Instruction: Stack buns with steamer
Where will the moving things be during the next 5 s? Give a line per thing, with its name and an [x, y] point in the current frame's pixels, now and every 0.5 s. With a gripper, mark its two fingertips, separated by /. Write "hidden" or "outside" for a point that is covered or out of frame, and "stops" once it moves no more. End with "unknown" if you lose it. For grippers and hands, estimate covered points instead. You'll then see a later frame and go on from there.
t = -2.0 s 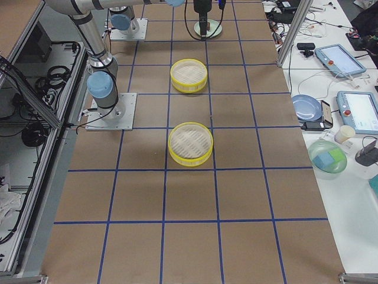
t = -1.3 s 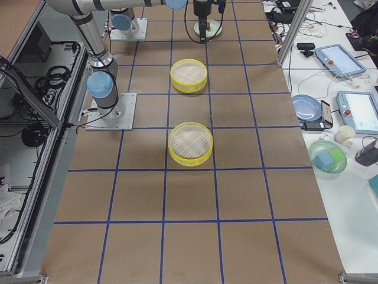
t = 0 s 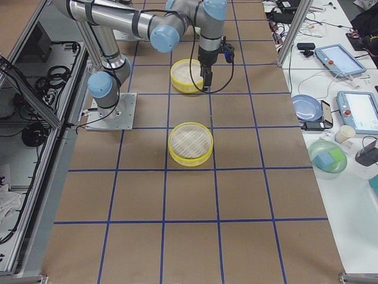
yellow steamer tray: [191, 144] [191, 144] [191, 144] [191, 144] [190, 141] [190, 126] [191, 101] [191, 89] [190, 81] stops
white bun: hidden hidden hidden [206, 29] [206, 29] [203, 31] [198, 35] hidden hidden hidden hidden
left gripper: [207, 91]/[207, 86] [203, 116]/[203, 112] [200, 142]/[200, 137] [197, 167]/[197, 162] [196, 165]/[196, 161] [196, 148]/[196, 145] [196, 120]/[196, 117] [193, 107]/[194, 104] [191, 98]/[192, 96] [190, 96]/[190, 94] [188, 97]/[189, 94]
right gripper: outside outside outside [202, 33]/[204, 28] [204, 30]/[205, 26] [202, 32]/[203, 28] [197, 37]/[198, 33] [192, 50]/[193, 46] [189, 61]/[190, 57] [188, 70]/[189, 65] [191, 63]/[191, 58]

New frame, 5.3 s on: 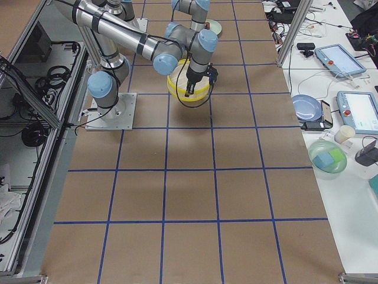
yellow steamer tray: [188, 80] [189, 73] [189, 71] [189, 69] stops
left gripper: [187, 97]/[188, 94] [188, 90]/[189, 87] [188, 86]/[189, 83] [188, 82]/[189, 80] [188, 79]/[189, 77] [189, 80]/[190, 77] [189, 81]/[190, 78] [192, 78]/[192, 74] [199, 63]/[199, 60] [207, 49]/[207, 45] [209, 44]/[209, 40]
right gripper: [192, 58]/[193, 54] [201, 41]/[202, 36] [205, 34]/[206, 29] [208, 28]/[209, 24] [211, 23]/[212, 19] [208, 28]/[209, 24] [208, 28]/[209, 24] [207, 27]/[208, 24] [207, 26]/[208, 23] [207, 25]/[208, 22] [201, 31]/[202, 28]

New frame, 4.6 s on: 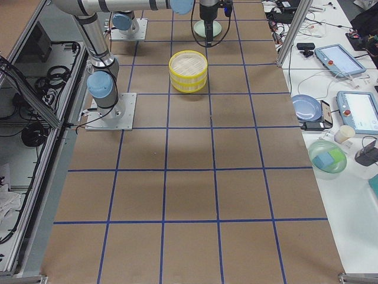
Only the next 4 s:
brown bun: hidden hidden hidden [186, 50] [187, 55] [187, 60] stops
right gripper: [207, 25]/[208, 21] [199, 34]/[201, 30] [192, 43]/[193, 39] [187, 48]/[188, 45] [193, 42]/[194, 38] [198, 36]/[199, 32] outside outside outside

